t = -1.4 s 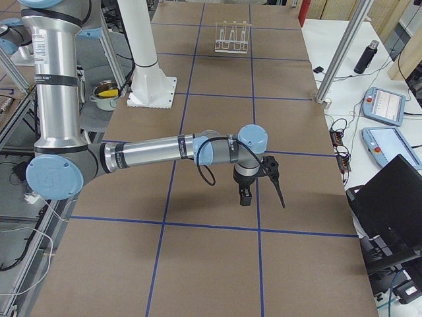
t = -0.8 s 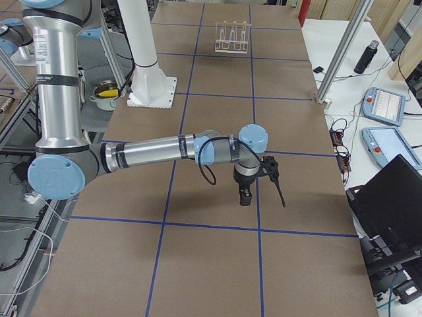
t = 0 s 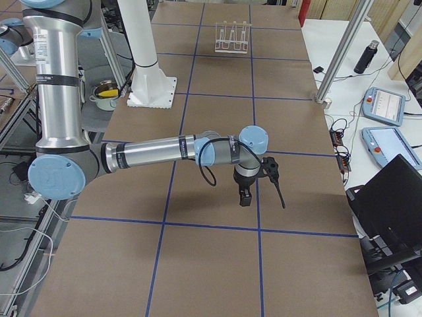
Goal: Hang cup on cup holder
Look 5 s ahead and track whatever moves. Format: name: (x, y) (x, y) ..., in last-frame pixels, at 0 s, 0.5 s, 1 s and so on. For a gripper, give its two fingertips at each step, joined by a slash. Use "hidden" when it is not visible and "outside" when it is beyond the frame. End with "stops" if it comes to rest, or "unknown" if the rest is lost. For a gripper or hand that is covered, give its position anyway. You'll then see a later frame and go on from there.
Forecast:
light blue cup: hidden hidden hidden (247, 151) (247, 151) (247, 151) (247, 151) (249, 146) (251, 142) hidden hidden
robot's left gripper: outside/(235, 0) outside/(235, 0) outside/(235, 0) outside/(235, 0) outside/(236, 0) outside/(236, 0) outside/(236, 0) outside/(236, 0) outside/(236, 1) (243, 5)/(243, 8) (248, 17)/(251, 17)
robot's right gripper: (238, 182)/(242, 203) (236, 182)/(240, 203) (239, 165)/(242, 184) (241, 146)/(244, 163) (246, 139)/(249, 155) (251, 138)/(253, 154) (249, 144)/(251, 156) (250, 149)/(250, 149) (254, 128)/(254, 129) (249, 91)/(249, 92) (240, 67)/(240, 68)

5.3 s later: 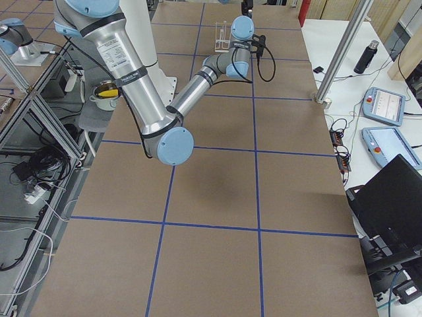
robot's left gripper: (245, 23)/(248, 20) (240, 34)/(245, 25) (243, 29)/(250, 15) (241, 29)/(248, 13) (235, 32)/(242, 17) (233, 31)/(241, 16) (229, 30)/(237, 14) (226, 30)/(234, 14) (224, 29)/(233, 14) (224, 30)/(232, 15) (224, 29)/(230, 17)
robot's right gripper: (238, 55)/(238, 55) (236, 44)/(236, 45) (232, 36)/(232, 37) (232, 36)/(232, 36) (232, 32)/(232, 33) (227, 31)/(226, 32) (224, 31)/(224, 32) stops

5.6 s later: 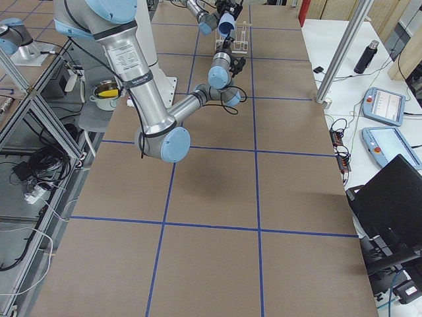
light blue cup: (226, 24) (240, 19) (254, 14) (267, 9) (260, 12) (251, 16) (244, 21) (242, 27) (241, 31) (241, 34) (241, 36)
robot's left gripper: (223, 28)/(230, 16) (236, 32)/(240, 20) (257, 24)/(260, 17) (266, 5)/(268, 3) (255, 5)/(256, 6) (247, 7)/(249, 11) (244, 14)/(246, 19) (243, 19)/(244, 24) (242, 24)/(243, 29) (242, 27)/(242, 32) (242, 28)/(242, 34)
robot's right gripper: (231, 30)/(223, 45) (239, 47)/(233, 64) (249, 84)/(247, 102) (250, 125)/(252, 144) (259, 156)/(266, 174) (262, 163)/(270, 182) (261, 153)/(267, 172) stops

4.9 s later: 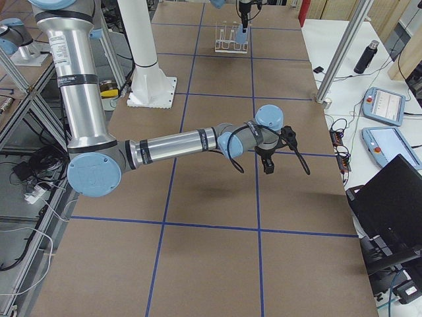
robot's left gripper: (242, 28)/(242, 33) (240, 26)/(241, 33) (240, 16)/(240, 22) (241, 5)/(238, 11) outside/(239, 5) stops
robot's right gripper: (260, 151)/(266, 170) (260, 149)/(266, 168) (263, 148)/(269, 167) (262, 144)/(271, 163) (250, 155)/(259, 174) (242, 163)/(250, 183) (238, 168)/(245, 187) (236, 169)/(244, 188) (235, 169)/(243, 189) (235, 172)/(241, 192) (235, 173)/(240, 194)

